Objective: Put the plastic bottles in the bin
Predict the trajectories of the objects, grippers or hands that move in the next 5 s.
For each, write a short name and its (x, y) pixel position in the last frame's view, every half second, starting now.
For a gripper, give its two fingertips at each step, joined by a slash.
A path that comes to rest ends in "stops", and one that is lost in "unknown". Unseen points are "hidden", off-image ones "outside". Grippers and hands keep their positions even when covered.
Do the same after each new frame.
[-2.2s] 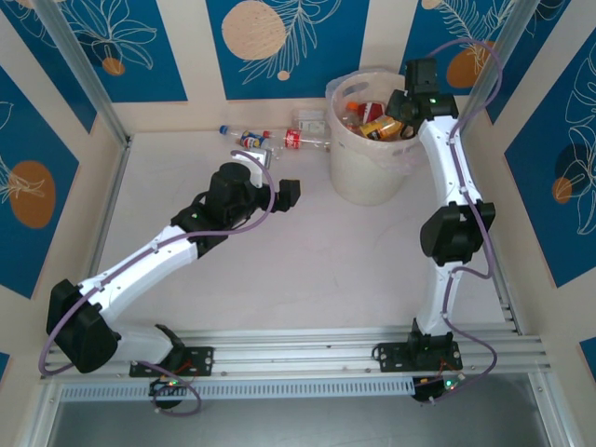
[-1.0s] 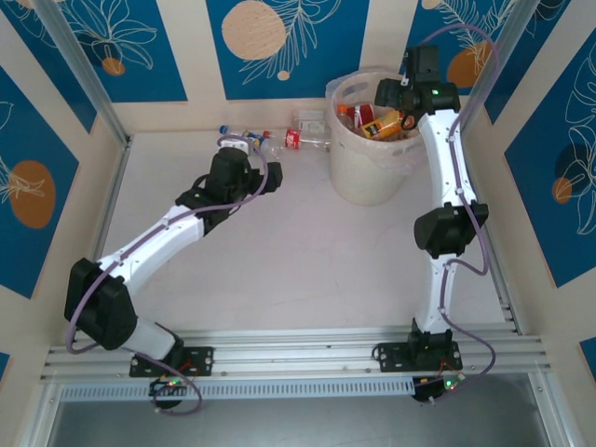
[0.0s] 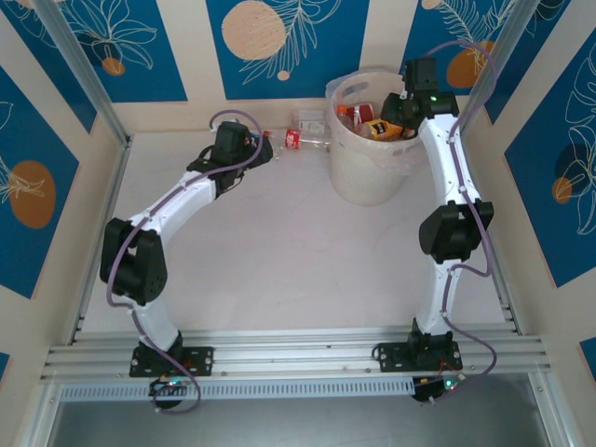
blue-capped Pepsi bottle: (253, 142) (253, 142) (253, 142) (253, 142) (253, 142) (251, 143) (245, 148) (235, 152) (255, 144) (279, 142) (285, 148)
robot's left gripper: (232, 158)/(262, 146) (231, 153)/(256, 136) (237, 153)/(258, 134) (245, 157)/(263, 137) (247, 153)/(264, 132) (247, 153)/(259, 137) (246, 158)/(256, 147) (233, 166)/(246, 158) (251, 161)/(266, 160) (275, 154)/(288, 160) (280, 157)/(294, 164)
robot's right gripper: (390, 112)/(403, 115) (387, 112)/(405, 117) (365, 90)/(400, 95) (369, 93)/(405, 97) (356, 101)/(394, 102) (352, 100)/(390, 99) (354, 103)/(393, 101) (350, 104)/(388, 105) (331, 112)/(359, 118) (299, 112)/(319, 119) (287, 107)/(302, 112)

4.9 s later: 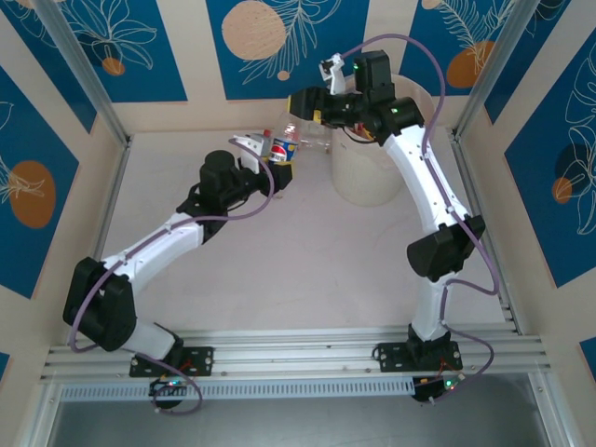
blue-capped Pepsi bottle: (284, 147) (287, 150) (291, 152) (347, 123) (389, 96) (386, 100) (378, 100) (379, 100) (383, 105) (381, 106) (385, 109)
robot's left gripper: (280, 157)/(293, 164) (283, 160)/(296, 167) (277, 156)/(303, 171) (256, 148)/(285, 163) (242, 154)/(274, 167) (232, 161)/(266, 170) (228, 165)/(263, 171) (231, 167)/(266, 173) (233, 167)/(267, 173) stops
robot's right gripper: (287, 106)/(303, 111) (289, 108)/(299, 111) (296, 109)/(303, 111) (366, 76)/(374, 80) (438, 59)/(445, 66) (426, 67)/(432, 74) (411, 68)/(416, 76) (412, 68)/(417, 76) (414, 74)/(420, 80) (410, 71)/(417, 77) (416, 77)/(422, 84)

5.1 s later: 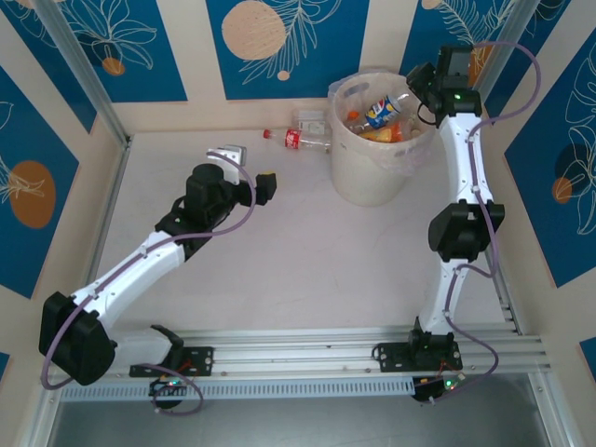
blue-capped Pepsi bottle: (386, 110) (370, 105) (378, 103) (383, 101) (388, 109) (393, 118) stops
white lined bin: (378, 137) (378, 137) (387, 135) (393, 133) stops
orange-labelled bottle: (385, 134) (382, 135) (388, 133) (395, 131) (399, 126) (393, 130) (392, 131) (392, 131) hidden (392, 131) (392, 131)
robot's left gripper: (238, 168)/(271, 174) (237, 167)/(270, 173) (237, 167)/(270, 173) (236, 167)/(270, 173) (237, 167)/(270, 172) (237, 167)/(270, 172) (235, 167)/(269, 172) (241, 154)/(274, 148) (236, 176)/(262, 159) (213, 194)/(238, 175) (202, 198)/(230, 180)
robot's right gripper: (414, 78)/(421, 85) (378, 64)/(389, 66) (384, 57)/(395, 56) (385, 54)/(397, 54) (393, 76)/(403, 77) (396, 92)/(405, 95) (387, 91)/(411, 98) (376, 81)/(412, 85) (311, 117)/(347, 107) (280, 144)/(308, 128) (289, 154)/(314, 140)

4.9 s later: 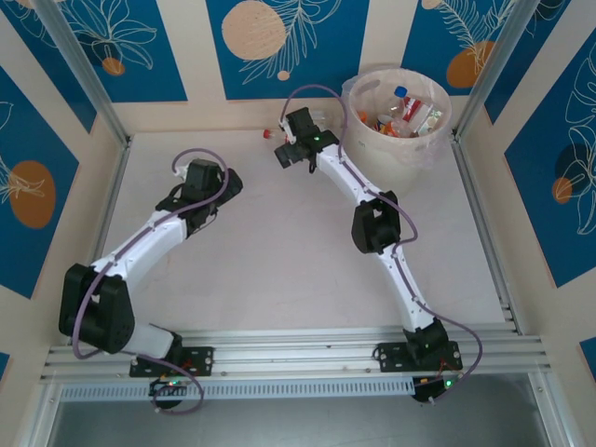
red-capped Coca-Cola bottle: (300, 140) (300, 140) (299, 139) (291, 145) (285, 158) (282, 168) (280, 174) (279, 179) (274, 177) (285, 150) (328, 100)
robot's left gripper: (204, 199)/(231, 180) (200, 206)/(228, 188) (200, 207)/(228, 190) (200, 207)/(227, 189) (198, 207)/(226, 189) (198, 207)/(226, 189) (198, 208)/(225, 190) (198, 209)/(225, 191) (195, 209)/(223, 191) (190, 206)/(218, 187) (190, 210)/(218, 191)
robot's right gripper: (286, 154)/(311, 139) (298, 145)/(324, 133) (294, 146)/(319, 134) (286, 159)/(305, 147) (265, 149)/(288, 131) (278, 157)/(300, 141) (271, 182)/(287, 166) (277, 192)/(292, 176) (274, 194)/(282, 185) (268, 151)/(278, 142) (342, 64)/(359, 61)

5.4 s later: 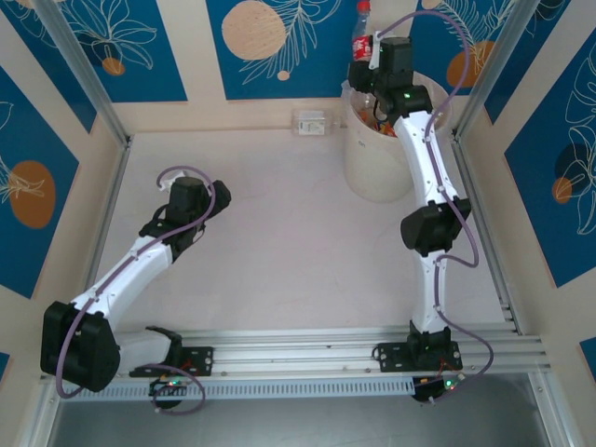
blue-capped Pepsi bottle: (391, 119) (391, 119) (391, 119) (391, 119) (391, 119) (393, 119) hidden hidden hidden (378, 121) (378, 121)
red-capped Coca-Cola bottle: (362, 61) (372, 78) (373, 88) (375, 91) (377, 92) (383, 89) (372, 83) (360, 86) (366, 98) stops
white lined bin: (393, 133) (393, 133) (393, 133) (393, 133) (393, 133) (395, 134) (389, 136) (382, 139) stops
orange-labelled bottle: (392, 131) (392, 131) (392, 131) (392, 131) (392, 131) (394, 133) hidden hidden hidden (381, 140) (381, 140)
robot's left gripper: (191, 209)/(219, 190) (190, 208)/(218, 189) (192, 208)/(219, 190) (193, 208)/(220, 191) (195, 208)/(222, 190) (195, 208)/(222, 190) (195, 208)/(222, 190) (194, 207)/(222, 190) (195, 206)/(223, 189) (199, 200)/(226, 183) (200, 198)/(228, 182)
robot's right gripper: (356, 67)/(372, 67) (361, 86)/(380, 88) (362, 76)/(390, 78) (377, 48)/(406, 52) (370, 66)/(396, 68) (384, 69)/(399, 70) (364, 56)/(379, 53) (358, 55)/(373, 53) (367, 80)/(382, 79) (374, 46)/(403, 46) (431, 76)/(455, 84)

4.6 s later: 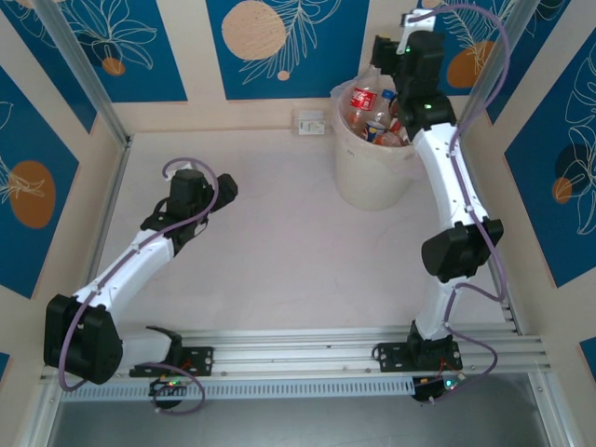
red-capped Coca-Cola bottle: (363, 100) (363, 100) (363, 100) (363, 100) (363, 100) (362, 104) (366, 109) (372, 114) stops
robot's left gripper: (200, 200)/(227, 183) (200, 198)/(228, 182) (202, 195)/(229, 179) (203, 195)/(231, 180) (204, 194)/(232, 179) (205, 195)/(233, 180) (216, 182)/(243, 167) (228, 171)/(254, 156) (245, 154)/(268, 137) (272, 132)/(292, 116) (274, 136)/(294, 123)
robot's right gripper: (386, 38)/(417, 40) (435, 86)/(458, 94) (392, 52)/(416, 56) (363, 57)/(386, 59) (371, 61)/(379, 62) (367, 68)/(375, 67) (380, 70)/(388, 71) (387, 82)/(402, 85) (383, 76)/(420, 81) (400, 103)/(440, 111) (408, 147)/(445, 160)

